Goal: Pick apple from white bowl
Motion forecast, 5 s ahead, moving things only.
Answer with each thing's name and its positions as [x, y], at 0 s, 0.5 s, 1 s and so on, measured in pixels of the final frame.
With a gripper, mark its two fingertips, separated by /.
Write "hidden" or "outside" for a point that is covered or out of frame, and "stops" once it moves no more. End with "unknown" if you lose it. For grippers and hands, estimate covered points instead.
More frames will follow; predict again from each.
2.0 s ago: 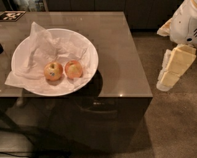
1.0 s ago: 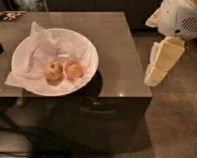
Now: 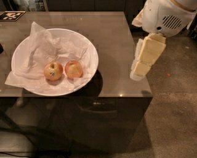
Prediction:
robot gripper: [136, 78]/[134, 24] [121, 74]/[118, 22] [111, 73]/[108, 22] [94, 76]/[92, 29] [84, 77]/[84, 34] [78, 77]/[80, 37] [71, 77]/[76, 39] [70, 78]/[75, 42] [69, 81]/[74, 48] [69, 84]/[74, 53] [70, 89]/[75, 57]

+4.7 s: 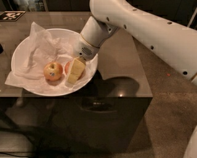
red apple: [74, 70] [74, 71] [75, 71] [72, 75] [71, 77] [71, 77] [68, 74] [66, 70] stops
robot gripper: [69, 85]/[74, 54] [70, 90]/[76, 59] [71, 92]/[77, 60] [71, 89]/[75, 67] [71, 89]/[75, 70] [71, 89]/[75, 70] [68, 85]/[72, 67] [66, 81]/[70, 63] stops

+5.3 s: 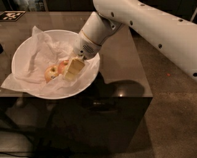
red apple: [67, 69] [74, 75] [76, 77] [76, 77] [76, 77] [76, 77] [76, 77] [76, 77] [75, 77] stops
robot gripper: [67, 81]/[71, 62] [68, 84]/[73, 54] [63, 86]/[67, 54] [47, 87]/[50, 55] [38, 89]/[42, 55] [48, 89]/[51, 56] [58, 89]/[60, 56] [58, 90]/[60, 57] [50, 87]/[53, 55] [42, 85]/[45, 54] [46, 87]/[49, 56]

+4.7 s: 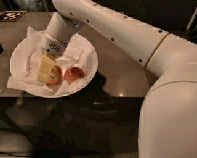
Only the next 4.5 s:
yellow-red apple with sticker: [52, 75] [52, 75] [52, 75] [52, 76] [52, 77] [51, 77] [48, 71] [46, 62] [48, 50] [52, 26]
robot gripper: [39, 84]/[43, 53] [50, 88]/[52, 57] [52, 90]/[54, 60] [50, 87]/[54, 66] [49, 86]/[53, 69] [49, 86]/[52, 69] [45, 80]/[49, 64] [43, 70]/[47, 54] [44, 57]/[49, 42] [46, 34]/[52, 19]

